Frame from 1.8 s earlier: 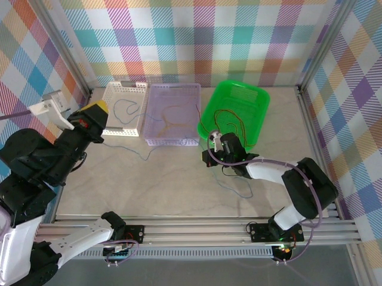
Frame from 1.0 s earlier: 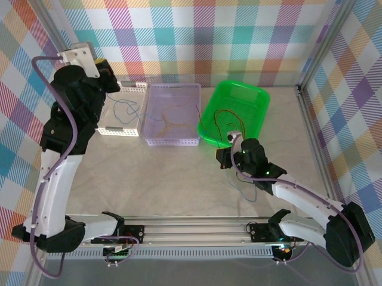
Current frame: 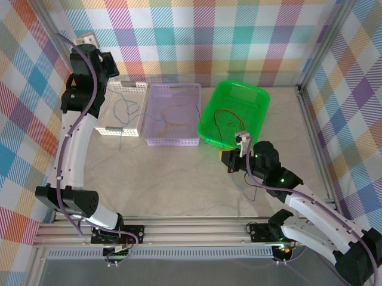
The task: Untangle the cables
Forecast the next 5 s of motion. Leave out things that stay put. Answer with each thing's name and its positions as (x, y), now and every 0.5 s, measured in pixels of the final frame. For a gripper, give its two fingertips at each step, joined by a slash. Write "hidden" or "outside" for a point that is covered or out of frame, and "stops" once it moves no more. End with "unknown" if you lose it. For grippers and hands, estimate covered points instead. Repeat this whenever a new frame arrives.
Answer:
blue cable: (121, 110) (115, 109) (114, 98) (115, 86) (118, 85) (125, 98) (125, 105) (125, 110) stops
blue cable: (235, 175) (235, 175) (231, 174) (228, 173) (226, 172) (222, 171) (217, 170) (211, 164) (203, 153) (196, 142) (190, 137)
robot's left gripper: (101, 56)/(101, 56) (98, 48)/(98, 47) (74, 12)/(75, 12) (93, 10)/(93, 10) (81, 7)/(81, 7) (117, 70)/(117, 70) (123, 93)/(126, 92) (124, 110)/(136, 102) (136, 104)/(147, 92) (176, 131)/(183, 133) (187, 144)/(195, 148)
robot's right gripper: (220, 152)/(220, 152) (220, 153)/(221, 153) (216, 151)/(216, 151) (213, 149)/(213, 149) (207, 151)/(207, 150) (204, 148)/(204, 147) (203, 149)/(203, 149) (204, 146)/(204, 146) (195, 129)/(195, 129) (183, 120)/(183, 120) (176, 119)/(177, 119)

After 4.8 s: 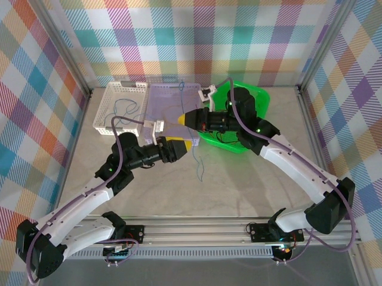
blue cable: (191, 136) (189, 140) (187, 144) (159, 143) (134, 104) (130, 106) (126, 108) (126, 109) (125, 111) (125, 111) hidden
robot's left gripper: (183, 140)/(191, 143) (191, 146)/(197, 150) (191, 148)/(191, 148) (158, 123)/(158, 123) (122, 76)/(122, 76) (115, 63)/(115, 63) (120, 83)/(120, 83) (131, 106)/(131, 106) (125, 99)/(138, 94) (132, 110)/(145, 103) (140, 128)/(151, 122)
robot's right gripper: (179, 121)/(179, 121) (173, 120)/(173, 121) (174, 120)/(174, 120) (210, 118)/(215, 122) (218, 129)/(227, 132) (217, 137)/(227, 137) (214, 145)/(223, 144) (210, 148)/(217, 148) (207, 151)/(215, 150) (205, 153)/(213, 152) (205, 154)/(213, 153)

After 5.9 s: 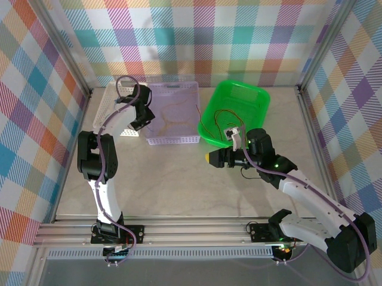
robot's left gripper: (145, 123)/(145, 123) (141, 114)/(141, 114) (120, 99)/(120, 99) (122, 116)/(131, 107) (126, 96)/(143, 84) (149, 106)/(167, 99) (157, 117)/(176, 111) (159, 118)/(178, 114) (175, 113)/(191, 109) (179, 125)/(193, 123) (186, 120)/(190, 119)
robot's right gripper: (206, 156)/(214, 154) (206, 156)/(214, 153) (206, 154)/(215, 151) (197, 122)/(208, 122) (188, 95)/(200, 95) (196, 92)/(207, 91) (193, 92)/(203, 91) (191, 95)/(202, 92) (193, 95)/(203, 94) (196, 70)/(206, 67) (195, 79)/(205, 77)

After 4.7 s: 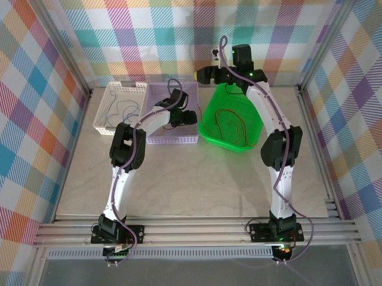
robot's left gripper: (182, 123)/(194, 121) (186, 121)/(186, 120) (179, 112)/(182, 111) (185, 113)/(194, 110) (189, 117)/(198, 114) (191, 116)/(198, 114) (194, 116)/(194, 116) (186, 121)/(186, 121) (168, 115)/(168, 115) (157, 99)/(169, 93) (117, 123)/(138, 114)
robot's right gripper: (195, 75)/(205, 74) (195, 79)/(205, 77) (195, 78)/(205, 76) (193, 80)/(204, 77) (193, 82)/(205, 80) (193, 83)/(205, 80) (193, 84)/(206, 81) (192, 89)/(205, 89) (193, 93)/(206, 93) (202, 91)/(217, 88) (238, 119)/(259, 119)

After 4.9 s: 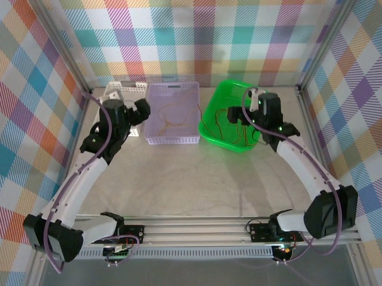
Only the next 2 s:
robot's left gripper: (121, 112)/(142, 103) (107, 151)/(128, 143) (105, 152)/(124, 144) (116, 144)/(136, 140) (116, 143)/(136, 139)
robot's right gripper: (232, 109)/(253, 109) (249, 135)/(270, 135) (255, 132)/(275, 133) stops

